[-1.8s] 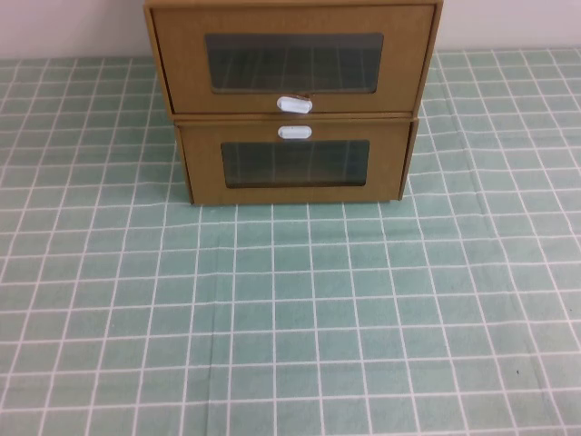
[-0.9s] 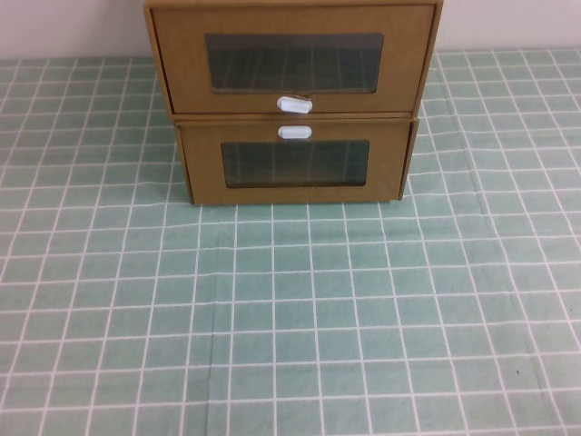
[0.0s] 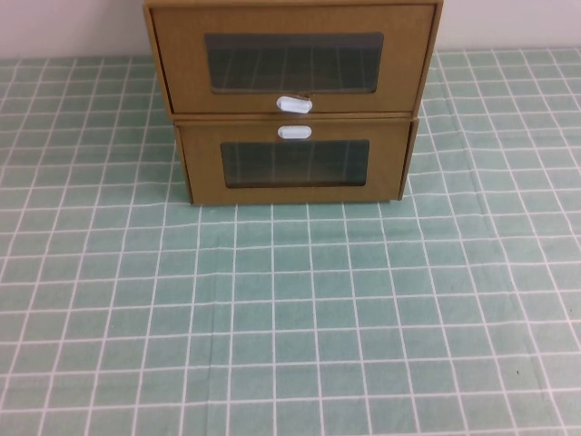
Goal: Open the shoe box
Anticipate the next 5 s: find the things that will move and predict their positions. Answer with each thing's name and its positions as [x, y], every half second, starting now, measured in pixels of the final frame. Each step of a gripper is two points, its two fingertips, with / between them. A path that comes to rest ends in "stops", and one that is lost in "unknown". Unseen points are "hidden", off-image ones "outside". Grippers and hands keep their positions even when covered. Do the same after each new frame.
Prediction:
brown cardboard shoe box drawer with window and white handle: [294, 58] [294, 58] [294, 58] [294, 58] [294, 58] [295, 64] [296, 68] [297, 71] [297, 74] [300, 97] [301, 114]
left gripper: outside outside outside outside outside [257, 4]/[254, 0] [268, 3]/[264, 0] [276, 3]/[272, 0] [276, 3]/[272, 0] outside outside
right gripper: outside outside outside outside [431, 123]/[454, 123] [298, 129]/[327, 120] [294, 120]/[314, 116] [291, 113]/[303, 113] [292, 123]/[303, 123] [294, 173]/[305, 173] [298, 200]/[311, 200]

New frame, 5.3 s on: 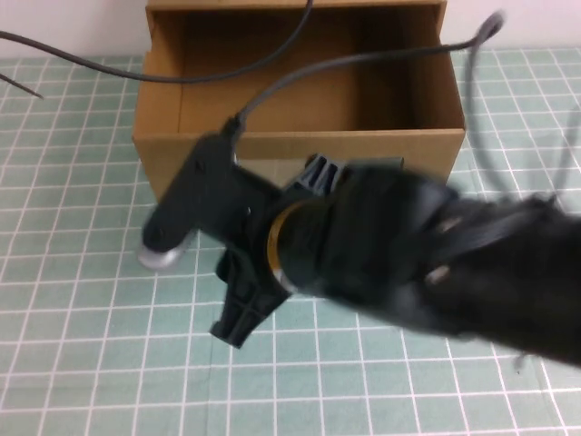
left gripper: outside outside outside outside outside outside [11, 379]/[24, 381] [21, 397]/[34, 400] stops
right gripper: [309, 163]/[324, 162] [365, 47]/[381, 38] outside outside outside outside outside outside outside outside outside

